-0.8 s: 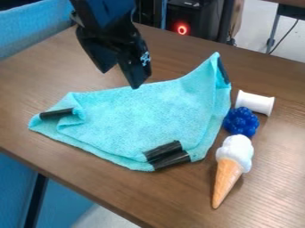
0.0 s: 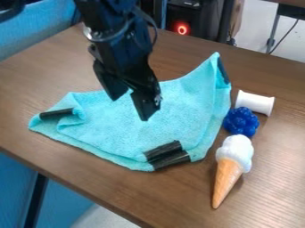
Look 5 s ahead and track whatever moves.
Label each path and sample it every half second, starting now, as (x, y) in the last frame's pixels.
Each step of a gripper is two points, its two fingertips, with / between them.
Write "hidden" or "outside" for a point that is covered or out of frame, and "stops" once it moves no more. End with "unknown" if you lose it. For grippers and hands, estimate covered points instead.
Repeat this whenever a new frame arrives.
turquoise cloth with black taped corners: (145, 118) (145, 118) (145, 118) (145, 118) (145, 118) (145, 118) (145, 118) (145, 118) (145, 117) (144, 115) (139, 108)
black robot gripper: (114, 100)/(144, 120) (125, 119)/(155, 144) (131, 129)/(161, 155) (131, 132)/(161, 159) (132, 133)/(161, 161) (130, 135)/(160, 162) (132, 138)/(160, 165) (143, 150)/(156, 161) (140, 146)/(145, 147) (117, 118)/(122, 116) (103, 85)/(109, 83)

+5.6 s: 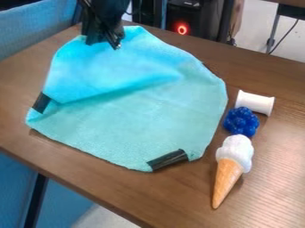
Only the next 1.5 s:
turquoise cloth with black taped corners: (131, 99) (122, 98) (117, 98) (116, 100)
black robot gripper: (89, 44)/(97, 42) (86, 42)/(94, 41) (81, 40)/(92, 44) (71, 37)/(91, 51)

